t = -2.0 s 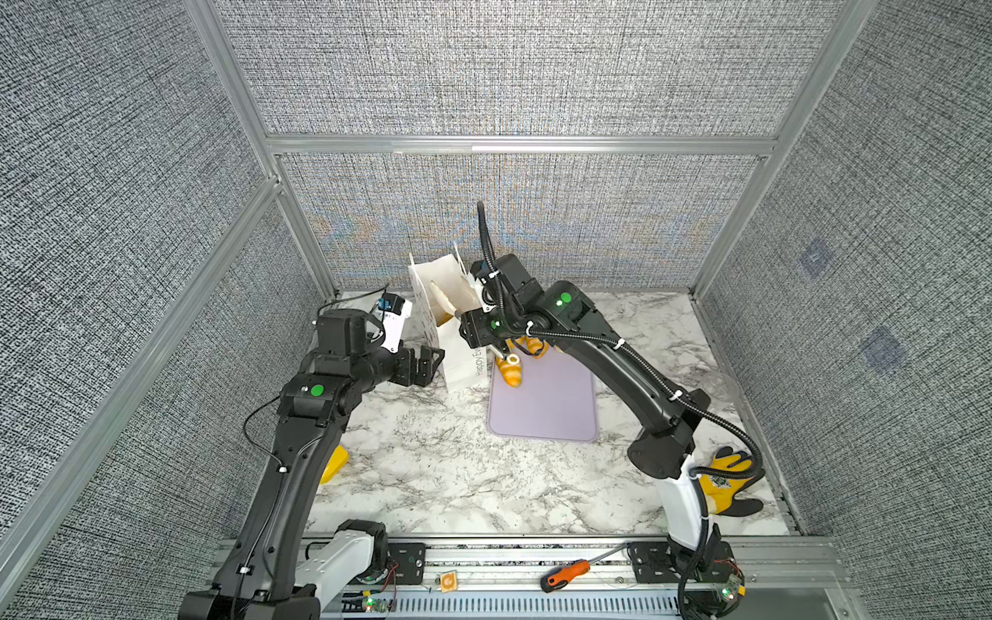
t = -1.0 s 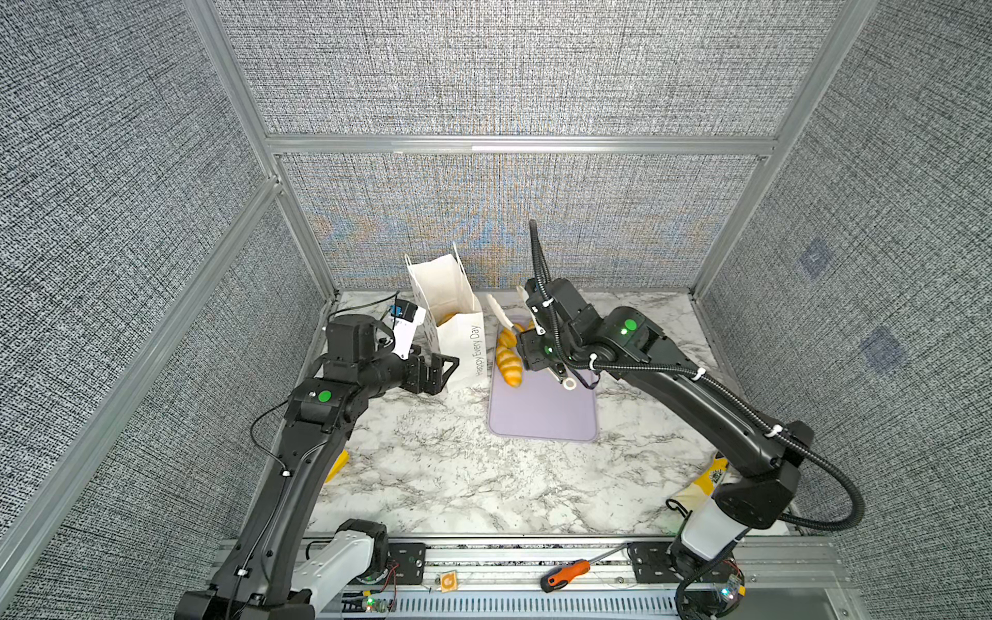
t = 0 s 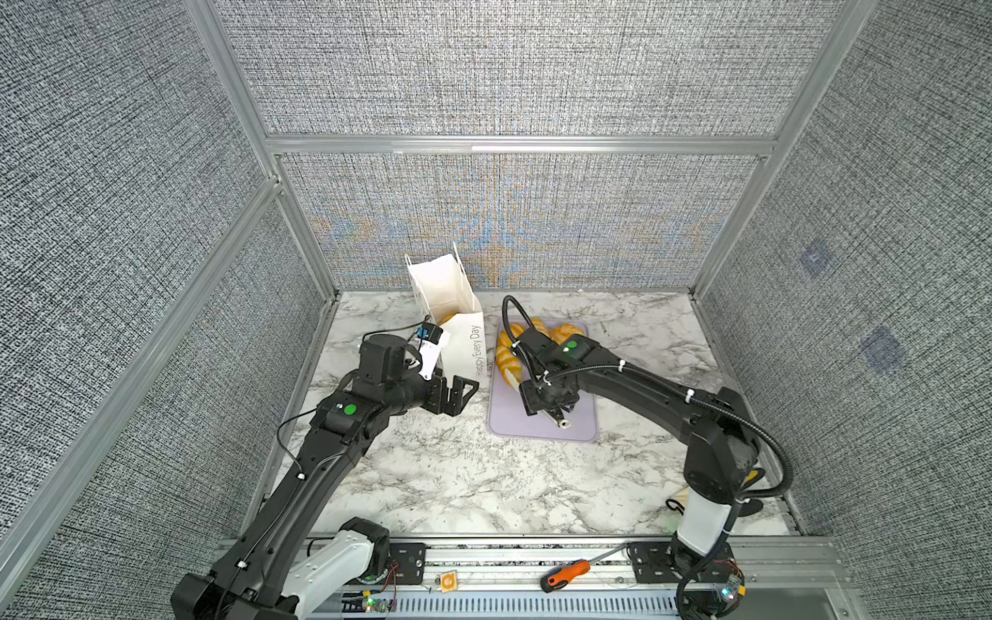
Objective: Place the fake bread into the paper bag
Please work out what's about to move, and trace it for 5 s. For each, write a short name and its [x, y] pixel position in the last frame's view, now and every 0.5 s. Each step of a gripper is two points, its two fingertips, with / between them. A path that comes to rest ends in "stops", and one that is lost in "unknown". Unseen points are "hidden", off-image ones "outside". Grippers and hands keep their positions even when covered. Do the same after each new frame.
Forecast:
long twisted bread: [508, 366] [507, 361] [508, 359] [519, 374] [527, 384] [526, 380] [527, 377] [527, 369] [524, 345] [513, 307] [478, 276]
robot's left gripper: [443, 372]/[477, 386] [442, 385]/[477, 399] [440, 386]/[475, 400] [439, 385]/[475, 398] [440, 382]/[476, 395] [440, 380]/[476, 394] [439, 379]/[475, 393] [438, 374]/[474, 389] [435, 363]/[472, 378] [437, 345]/[475, 361] [420, 314]/[462, 325]
robot's right gripper: [529, 407]/[555, 400] [522, 402]/[548, 395] [524, 397]/[549, 390] [538, 410]/[558, 403] [547, 424]/[571, 414] [541, 417]/[565, 407] [543, 416]/[561, 408] [540, 407]/[559, 401] [537, 389]/[555, 384] [528, 356]/[545, 351] [497, 325]/[513, 319]

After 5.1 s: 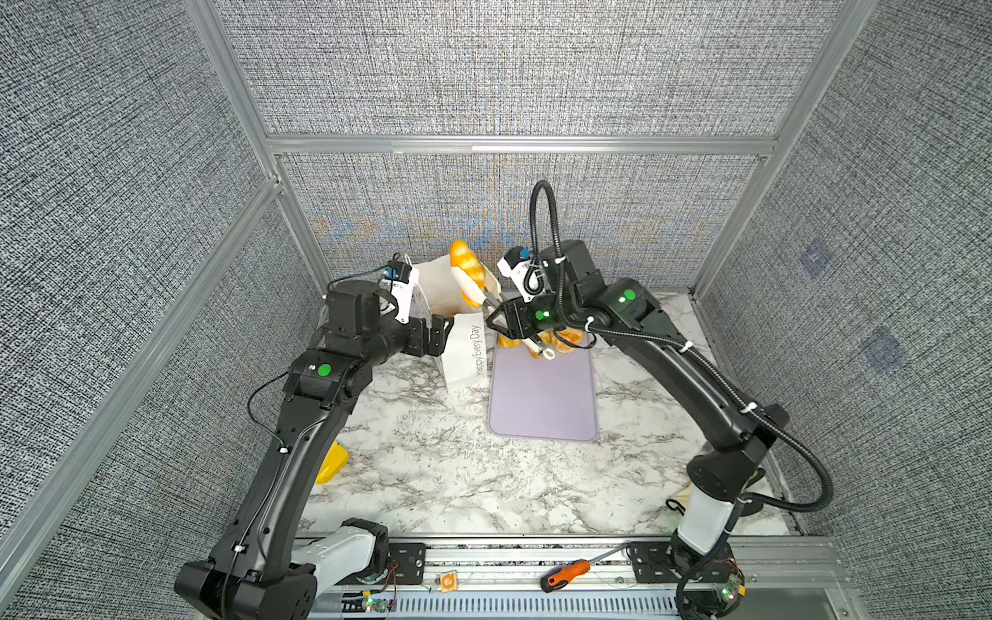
long twisted bread: [468, 268] [448, 268] [449, 274] hidden hidden hidden hidden hidden hidden hidden hidden
robot's left gripper: [409, 311]/[452, 321] [394, 313]/[437, 316] [392, 322]/[434, 320] [393, 325]/[435, 321] [405, 324]/[447, 322] [430, 323]/[474, 324] [472, 325]/[516, 331] [501, 336]/[543, 341] [511, 349]/[551, 350] stops
robot's right gripper: [487, 322]/[503, 316] [467, 318]/[482, 312] [468, 319]/[486, 311] [469, 320]/[493, 310] [477, 326]/[500, 312] [514, 332]/[538, 318] [560, 331]/[585, 321] [591, 348]/[617, 342] [586, 363]/[610, 359] stops

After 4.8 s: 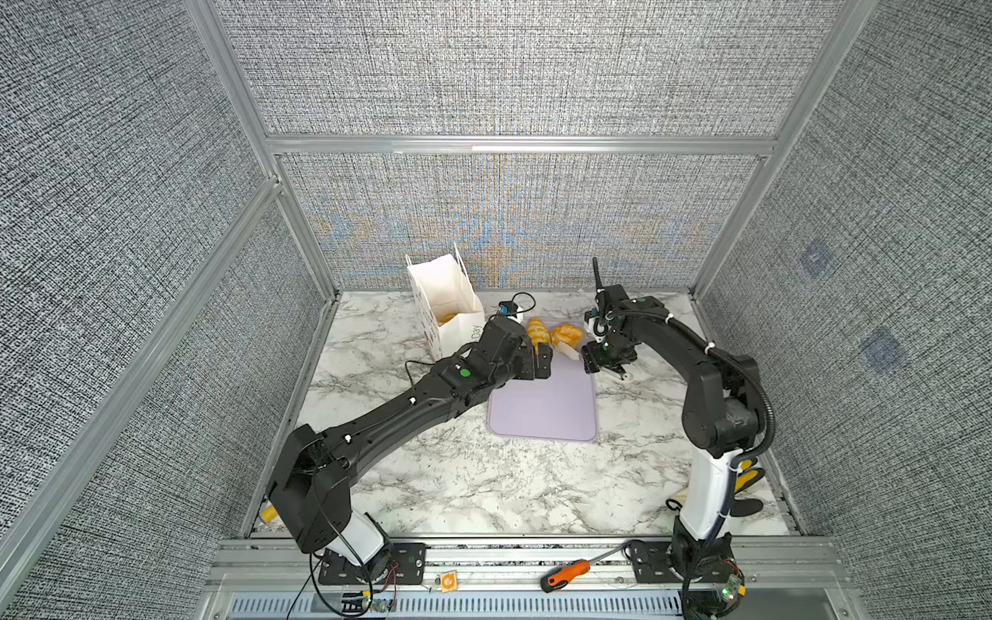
round bread bun: [566, 335] [566, 334] [568, 337] [571, 354] [571, 361] [567, 359] [564, 356] [566, 347] [567, 337] [562, 311] [532, 288]
robot's left gripper: [511, 351]/[551, 352] [503, 356]/[544, 357] [499, 357]/[540, 358] [502, 357]/[543, 359] [503, 360]/[543, 363] [499, 364]/[540, 368] [498, 363]/[538, 368] [491, 359]/[532, 363] [478, 350]/[520, 354] [456, 335]/[501, 338] [433, 326]/[479, 328]
robot's right gripper: [587, 371]/[611, 364] [581, 367]/[605, 359] [583, 370]/[602, 362] [591, 388]/[609, 379] [590, 394]/[613, 383] [584, 393]/[610, 382] [579, 392]/[603, 380] [583, 390]/[603, 380] [579, 376]/[600, 368] [574, 349]/[594, 342] [548, 333]/[567, 326]

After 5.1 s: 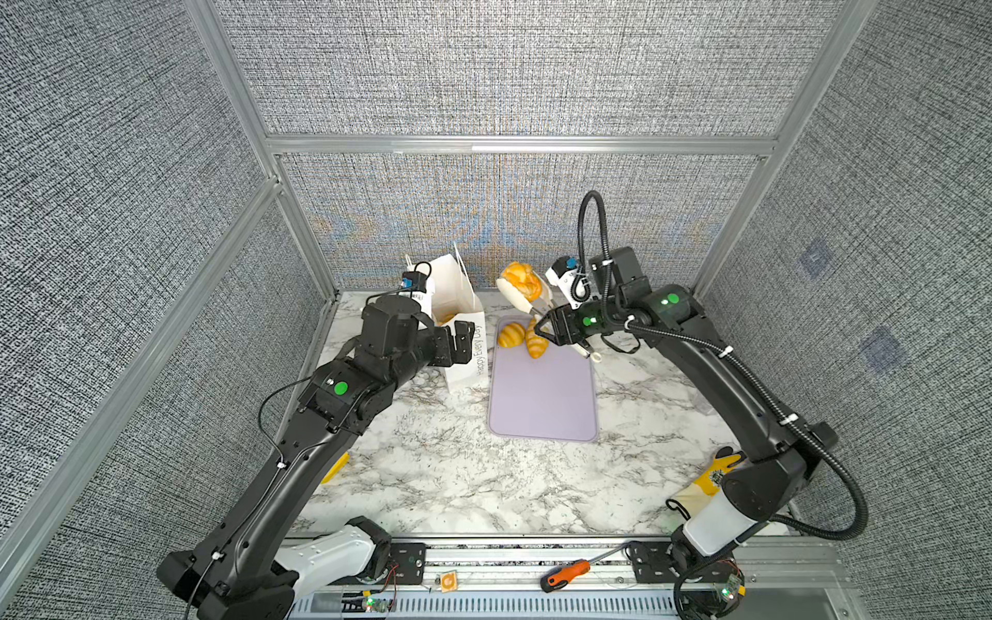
round bread bun: [522, 282] [475, 283] [456, 286] [455, 290] hidden [443, 316] stops
robot's left gripper: [425, 325]/[472, 326] [401, 324]/[448, 322] [394, 329]/[441, 326] [394, 331]/[441, 329] [396, 332]/[442, 330] [400, 332]/[445, 330] [411, 330]/[454, 329] [430, 336]/[473, 337] [449, 351]/[491, 353] [469, 374]/[510, 376] [475, 380]/[514, 380]
robot's right gripper: [535, 329]/[554, 322] [491, 334]/[508, 323] [472, 332]/[489, 321] [472, 334]/[493, 323] [472, 334]/[496, 321] [476, 329]/[502, 315] [498, 335]/[524, 317] [539, 345]/[567, 331] [562, 366]/[589, 355] [556, 374]/[582, 365] [555, 377]/[577, 369]

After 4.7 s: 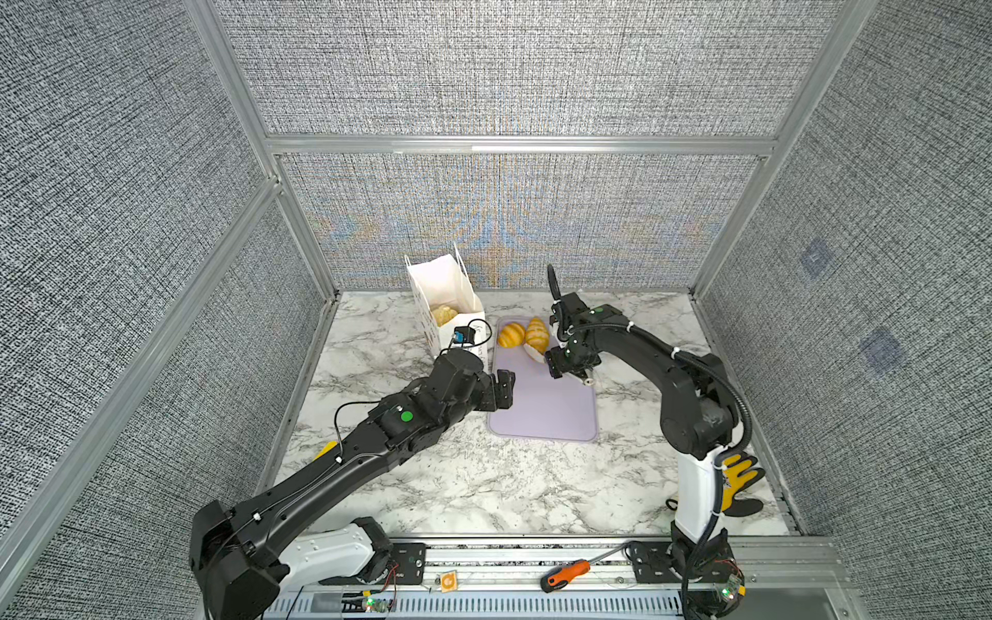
robot's left gripper: [474, 375]/[514, 376] [476, 379]/[515, 379] [482, 376]/[521, 376] [480, 376]/[520, 376] [480, 377]/[519, 377] [477, 378]/[517, 379] [476, 378]/[516, 379] [475, 377]/[516, 377] [470, 373]/[511, 374] [458, 373]/[502, 374] [439, 363]/[486, 363]
robot's right gripper: [553, 374]/[578, 365] [562, 382]/[582, 373] [576, 383]/[597, 374] [565, 378]/[587, 370] [555, 370]/[578, 363] [553, 366]/[576, 359] [549, 364]/[571, 357] [559, 371]/[575, 365] stops

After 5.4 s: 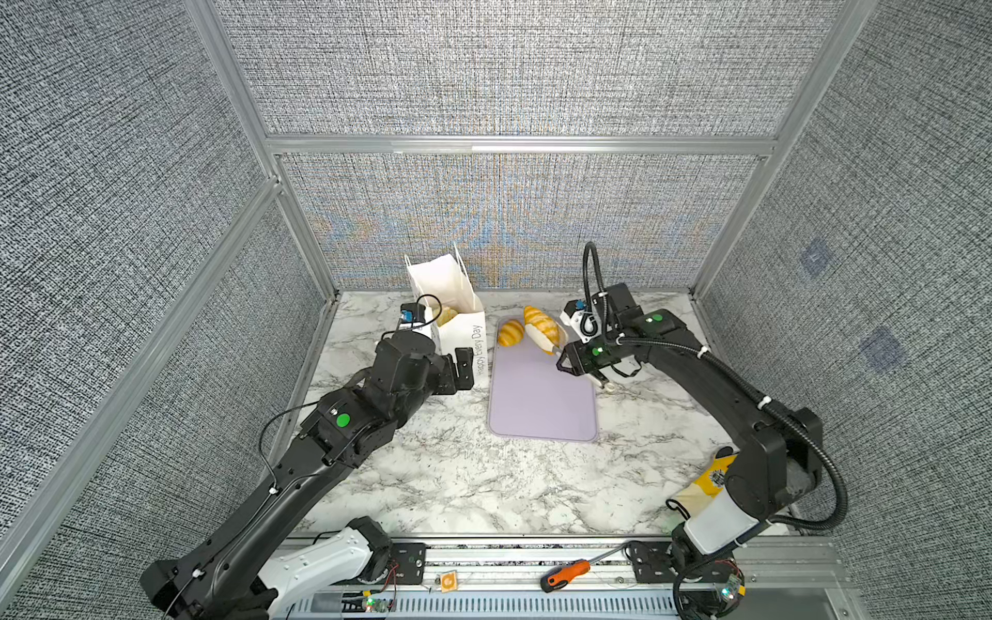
striped croissant bread: [543, 326] [533, 313] [504, 305] [469, 294] [452, 283] hidden hidden hidden hidden hidden hidden
robot's left gripper: [423, 353]/[471, 352] [406, 342]/[455, 338] [397, 338]/[445, 335] [394, 341]/[439, 337] [393, 343]/[438, 339] [394, 344]/[440, 341] [396, 345]/[441, 343] [398, 345]/[443, 343] [407, 352]/[448, 350] [432, 373]/[471, 373] [458, 392]/[495, 392]
robot's right gripper: [558, 367]/[573, 362] [552, 358]/[567, 352] [534, 358]/[548, 348] [492, 346]/[505, 337] [470, 329]/[484, 323] [466, 325]/[482, 319] [464, 325]/[487, 317] [474, 321]/[499, 310] [519, 329]/[544, 317] [558, 353]/[585, 345] [543, 365]/[568, 359]

